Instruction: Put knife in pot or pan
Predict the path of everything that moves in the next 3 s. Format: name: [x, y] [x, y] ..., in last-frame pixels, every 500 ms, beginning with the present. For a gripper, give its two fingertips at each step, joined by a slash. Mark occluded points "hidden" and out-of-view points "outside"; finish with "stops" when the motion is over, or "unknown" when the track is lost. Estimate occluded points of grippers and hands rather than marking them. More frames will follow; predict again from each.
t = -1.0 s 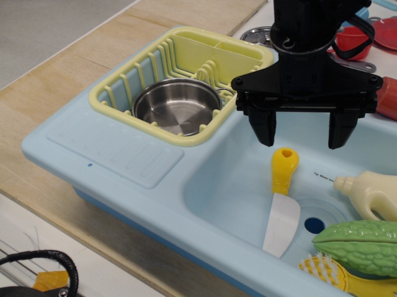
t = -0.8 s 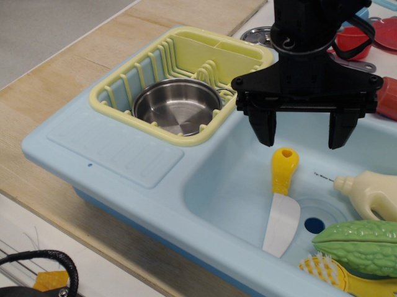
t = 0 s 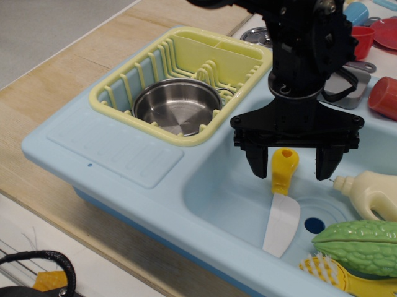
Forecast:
yellow-handled toy knife: [282, 204] [282, 204] [292, 206] [289, 183] [274, 144] [234, 113] [212, 94]
black robot gripper: [262, 177]/[321, 179] [260, 184]/[317, 186] [275, 183]/[310, 185] [267, 160]/[300, 162] [252, 121]/[287, 125] [205, 77]/[243, 79] [171, 38]/[214, 38]

